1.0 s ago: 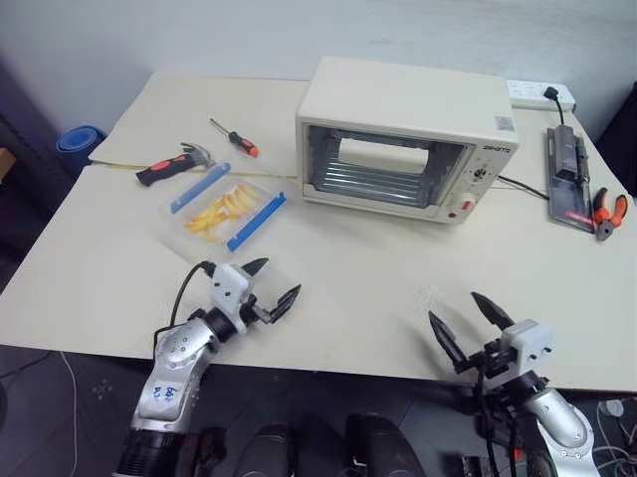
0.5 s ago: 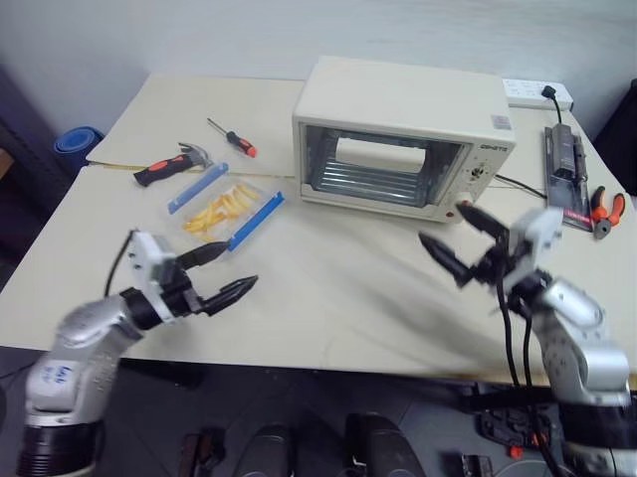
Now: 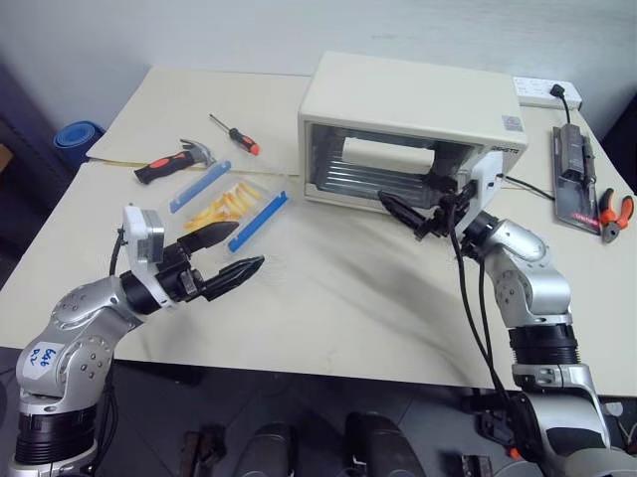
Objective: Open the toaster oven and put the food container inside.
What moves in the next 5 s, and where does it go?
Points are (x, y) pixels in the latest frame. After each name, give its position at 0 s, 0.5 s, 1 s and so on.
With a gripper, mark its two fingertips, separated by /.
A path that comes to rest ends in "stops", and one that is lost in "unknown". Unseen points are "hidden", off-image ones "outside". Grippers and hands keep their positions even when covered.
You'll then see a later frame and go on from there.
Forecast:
toaster oven glass door with white handle: (386, 169) (372, 220) (374, 226) (378, 236) (380, 249) (379, 251) (377, 252) (370, 252) (370, 252) (375, 252) (369, 253)
clear food container with blue clips and fries: (223, 211) (228, 210) (232, 211) (237, 210) (241, 209) (241, 209) (241, 210) (234, 211) (237, 211) (222, 209) (356, 230)
left gripper: (239, 225)/(265, 258) (254, 194)/(266, 207) (307, 193)/(309, 196) (317, 207)/(319, 210) (328, 223)/(330, 226) (222, 263)/(246, 265) (116, 303)/(161, 305) (196, 218)/(200, 223) (210, 220)/(213, 226) (173, 206)/(174, 219) (301, 206)/(300, 220)
right gripper: (378, 193)/(422, 176) (372, 291)/(396, 247) (371, 293)/(396, 251) (406, 310)/(434, 270) (448, 329)/(480, 291) (418, 306)/(449, 262) (388, 282)/(418, 233) (387, 270)/(414, 218) (389, 273)/(419, 224) (398, 280)/(429, 233) (412, 299)/(445, 257)

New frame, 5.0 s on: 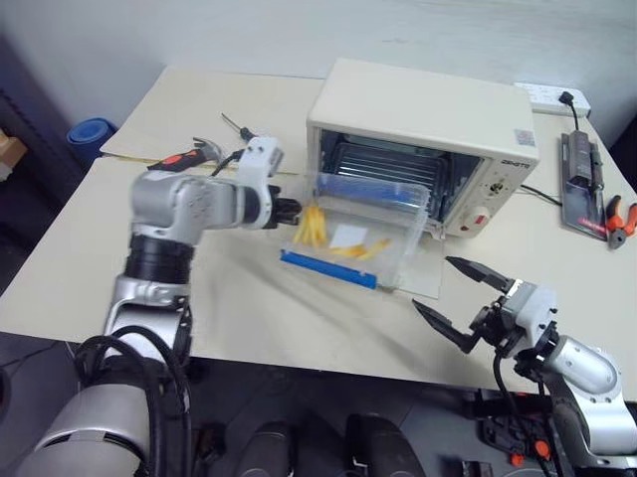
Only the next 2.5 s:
clear food container with blue clips and fries: (356, 230) (371, 232) (380, 232) (388, 186) (387, 178) (385, 177)
left gripper: (301, 206)/(300, 220) (322, 164)/(323, 173) (293, 268)/(294, 272) (337, 206)/(339, 210) (317, 193)/(322, 205) (259, 234)/(256, 285)
right gripper: (412, 299)/(445, 257) (413, 308)/(451, 268) (384, 302)/(386, 298) (389, 236)/(391, 232) (385, 220)/(388, 216) (454, 290)/(455, 286)

